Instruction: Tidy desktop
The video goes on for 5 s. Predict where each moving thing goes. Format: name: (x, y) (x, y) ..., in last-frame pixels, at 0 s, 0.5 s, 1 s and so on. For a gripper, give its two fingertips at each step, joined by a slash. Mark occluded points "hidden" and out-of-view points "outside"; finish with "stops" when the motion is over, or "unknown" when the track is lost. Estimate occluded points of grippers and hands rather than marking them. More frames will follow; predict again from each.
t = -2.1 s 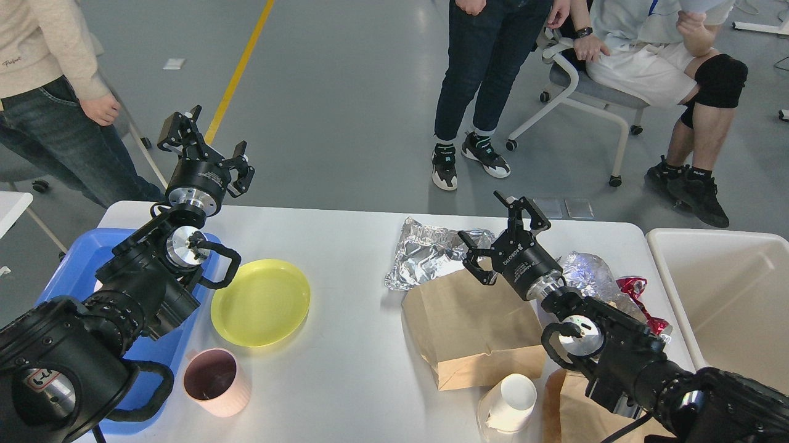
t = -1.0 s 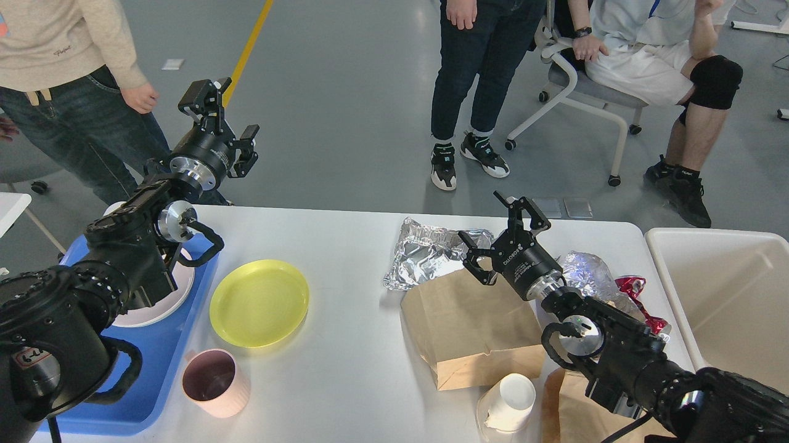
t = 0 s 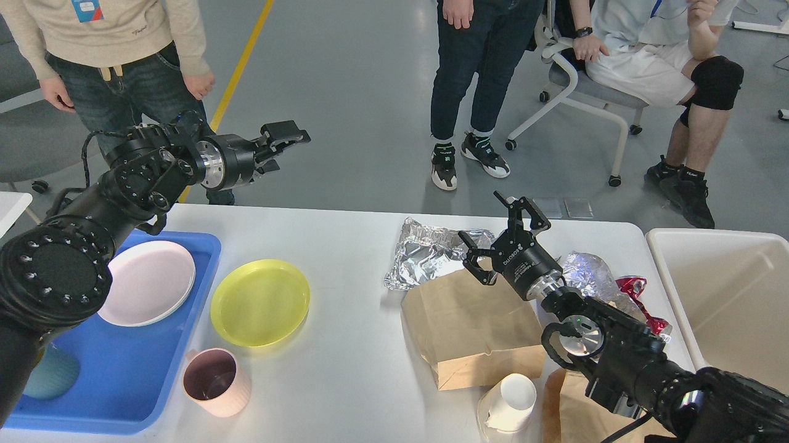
pink mug: (216, 381) (216, 381) (216, 381) (216, 381) (216, 381) (216, 381) (216, 381) (219, 381) (234, 372) (234, 338) (193, 316)
robot's left gripper: (296, 113)/(270, 143) (310, 214)/(267, 225) (304, 237)/(257, 244) (272, 274)/(218, 272) (236, 305)/(180, 300) (193, 352)/(135, 346) (210, 362)/(155, 358) (213, 379)/(178, 377) (207, 383)/(207, 383) (229, 324)/(229, 324) (166, 314)/(166, 314)

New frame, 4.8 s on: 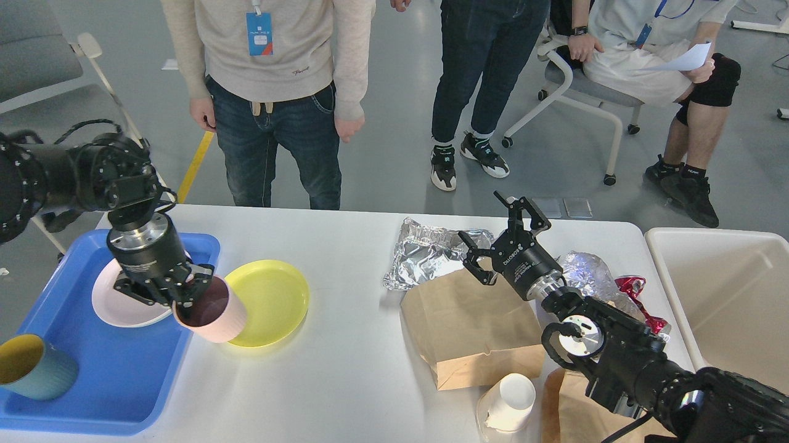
pink mug: (210, 309) (155, 332) (106, 355) (117, 361) (112, 369) stops
robot's left gripper: (209, 306)/(209, 306) (95, 333)/(95, 333) (77, 359)/(77, 359) (91, 367)/(88, 368) (108, 366)/(66, 376) (109, 323)/(44, 333) (204, 230)/(146, 223) (245, 254)/(190, 242) (292, 313)/(248, 300) (274, 323)/(231, 330) (262, 331)/(222, 344)

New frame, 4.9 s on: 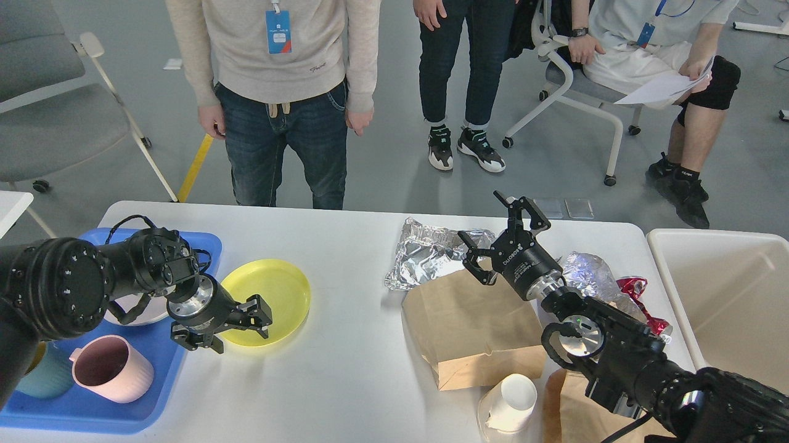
yellow plate: (260, 303) (260, 303) (260, 303) (260, 303) (270, 338) (279, 315) (285, 249) (280, 193) (280, 171) (283, 165) (292, 169)
robot's left gripper: (264, 324)/(224, 337) (247, 330)/(213, 346) (245, 328)/(217, 341) (240, 335)/(225, 342) (221, 355)/(221, 355) (225, 335)/(225, 335) (240, 271)/(240, 271) (221, 196)/(221, 196) (213, 164)/(213, 164) (217, 167)/(217, 167) (233, 172)/(233, 172)

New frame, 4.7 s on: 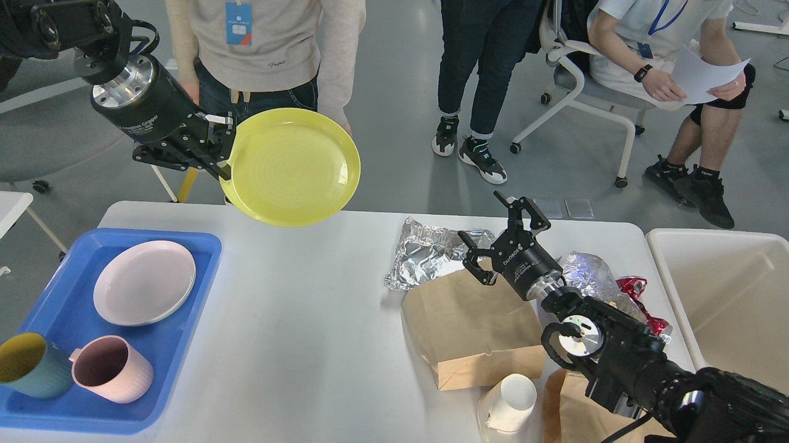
yellow plate: (290, 166) (293, 171) (275, 177) (213, 196) (154, 228) (125, 249) (102, 281) (115, 261) (138, 238) (149, 252) (143, 267)
robot's left gripper: (225, 168)/(225, 168) (233, 173)/(233, 173) (226, 174)/(226, 174) (151, 200)/(151, 200) (95, 245)/(95, 245) (67, 261)/(67, 261) (39, 303)/(39, 303) (55, 285)/(55, 285) (84, 254)/(84, 254) (95, 274)/(95, 274) (93, 284)/(87, 287)

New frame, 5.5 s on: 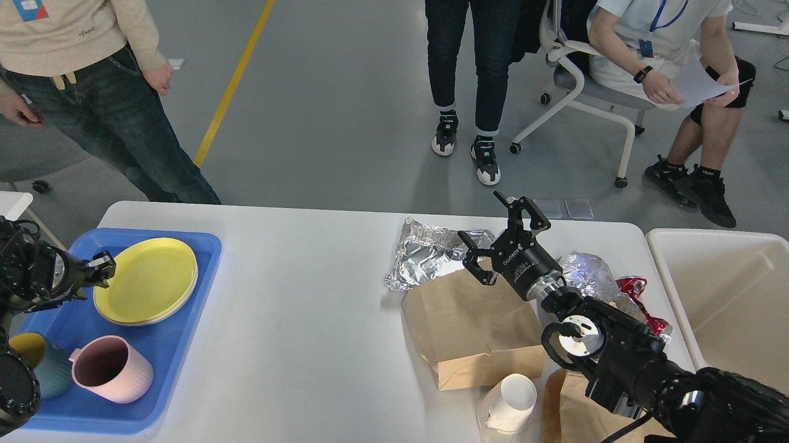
robot's left gripper: (99, 278)/(77, 290) (105, 215)/(67, 247) (159, 149)/(155, 194) (191, 105)/(211, 149) (225, 110)/(260, 146) (261, 114)/(301, 144) (244, 119)/(286, 148) (218, 118)/(260, 148) (176, 89)/(223, 120) (177, 92)/(223, 123) (174, 122)/(214, 155)

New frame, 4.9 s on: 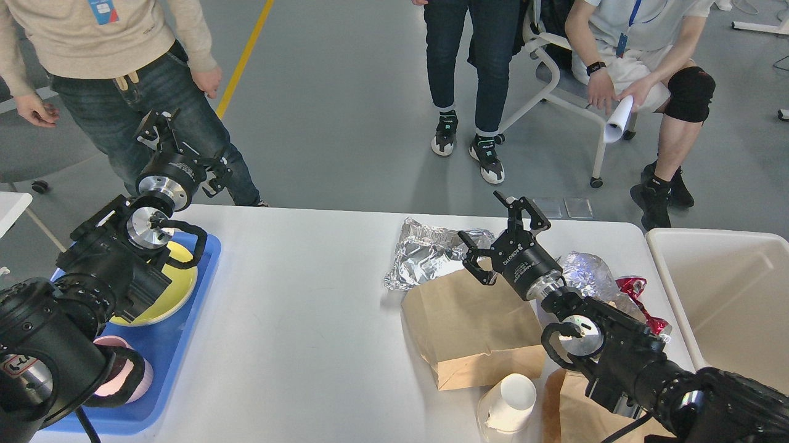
robot's left gripper: (180, 113)/(221, 147) (157, 156)/(194, 189) (200, 157)/(236, 189) (198, 159)/(235, 190) (206, 160)/(243, 191) (177, 149)/(221, 175) (161, 161)/(210, 183) stops
robot's right gripper: (490, 189)/(459, 227) (490, 189)/(459, 227) (490, 189)/(459, 227) (490, 189)/(459, 227) (490, 189)/(459, 227) (490, 189)/(459, 227) (490, 189)/(459, 227) (490, 189)/(459, 227) (490, 189)/(459, 227) (519, 160)/(487, 199) (564, 139)/(530, 178)

